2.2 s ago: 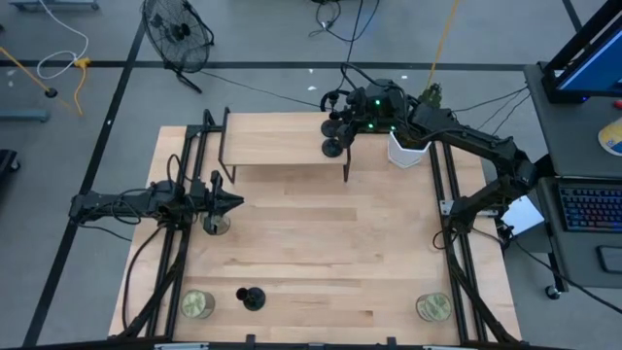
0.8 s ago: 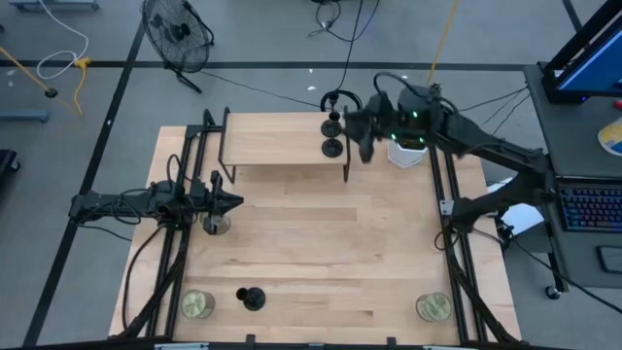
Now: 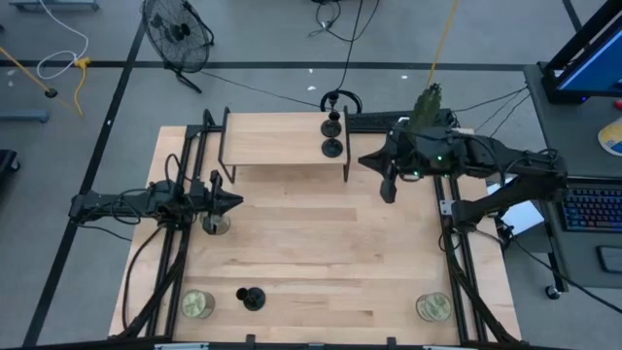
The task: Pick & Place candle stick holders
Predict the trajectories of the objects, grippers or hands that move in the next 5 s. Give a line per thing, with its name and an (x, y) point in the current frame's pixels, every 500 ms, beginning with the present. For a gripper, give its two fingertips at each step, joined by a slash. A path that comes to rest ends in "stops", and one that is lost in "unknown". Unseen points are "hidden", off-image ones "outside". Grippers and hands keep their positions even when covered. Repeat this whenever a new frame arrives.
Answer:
robot's left gripper: (243, 199)/(243, 201) (239, 194)/(238, 197) (237, 199)/(236, 201) (232, 203)/(231, 205) (247, 214)/(246, 216) (249, 249)/(248, 252) (238, 285)/(237, 287) (228, 294)/(228, 296) stops
robot's right gripper: (359, 161)/(359, 161) (392, 161)/(392, 161) (397, 175)/(397, 175) (407, 177)/(407, 177) (403, 182)/(403, 182) stops

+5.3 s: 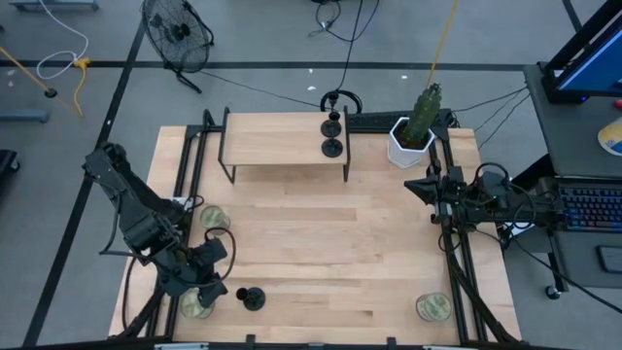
robot's left gripper: (226, 290)/(228, 294) (228, 282)/(235, 294) (226, 294)/(226, 313) (225, 298)/(227, 319) (230, 291)/(233, 311) (234, 283)/(239, 303) (235, 284)/(240, 304) (236, 284)/(240, 303) (239, 284)/(243, 303) (241, 284)/(245, 304) (244, 282)/(248, 302)

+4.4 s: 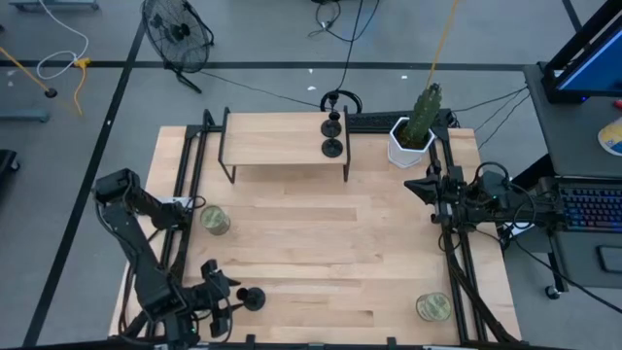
black candlestick holder: (251, 297) (251, 297) (251, 297) (251, 297) (251, 297) (251, 297) (251, 297) (251, 297) (249, 298) (247, 296) (270, 264)
robot's left gripper: (242, 285)/(245, 305) (243, 283)/(247, 302) (246, 281)/(250, 301) (248, 285)/(252, 305) (248, 288)/(250, 309) (249, 287)/(251, 308) (250, 285)/(252, 307) (250, 286)/(252, 306) (251, 292)/(252, 301) (251, 289)/(251, 298) (266, 248)/(269, 257)

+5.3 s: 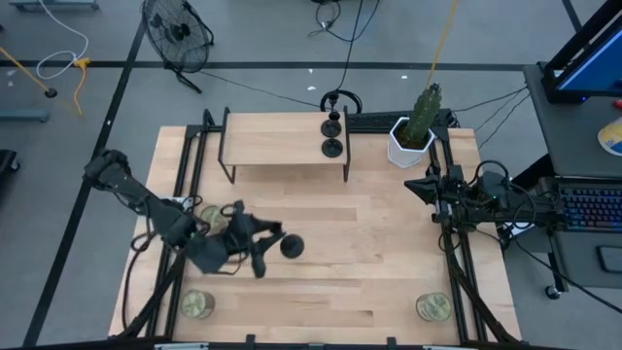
black candlestick holder: (288, 240) (296, 193) (294, 147) (300, 126) (309, 122) stops
robot's left gripper: (283, 221)/(287, 230) (293, 169)/(299, 176) (289, 120)/(296, 126) (296, 99)/(303, 104) (307, 98)/(313, 102) (310, 95)/(316, 99) (310, 98)/(317, 103) (310, 100)/(317, 104) (311, 100)/(318, 105) (309, 98)/(320, 105) (304, 91)/(319, 100)

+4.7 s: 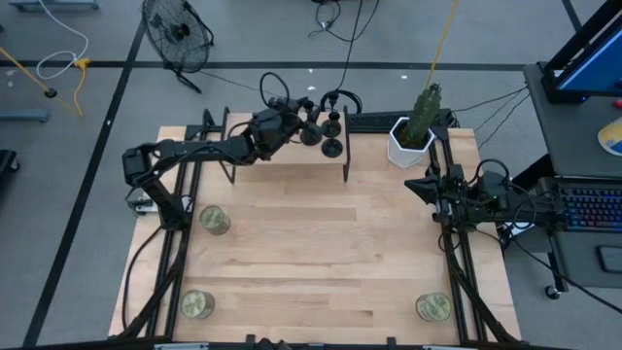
robot's left gripper: (307, 97)/(321, 105) (300, 85)/(315, 94) (284, 86)/(299, 97) (282, 131)/(292, 143) (276, 181)/(286, 194) (253, 195)/(265, 204) (249, 201)/(262, 211) (249, 202)/(261, 213) (249, 202)/(261, 213) (236, 200)/(250, 208) (224, 190)/(240, 195)

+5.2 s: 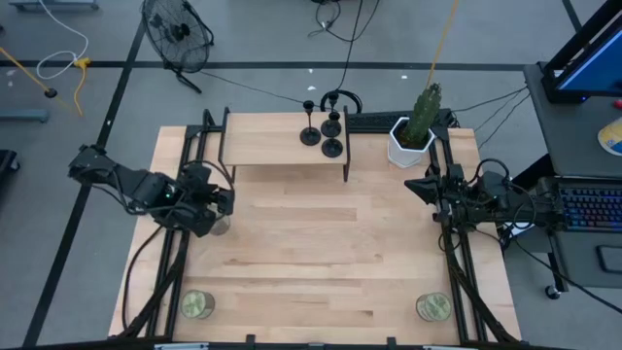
robot's left gripper: (220, 185)/(235, 190) (218, 190)/(235, 194) (216, 200)/(233, 205) (210, 194)/(227, 201) (206, 195)/(229, 205) (206, 196)/(225, 203) (204, 185)/(223, 195) (198, 192)/(220, 205) (199, 200)/(220, 213) stops

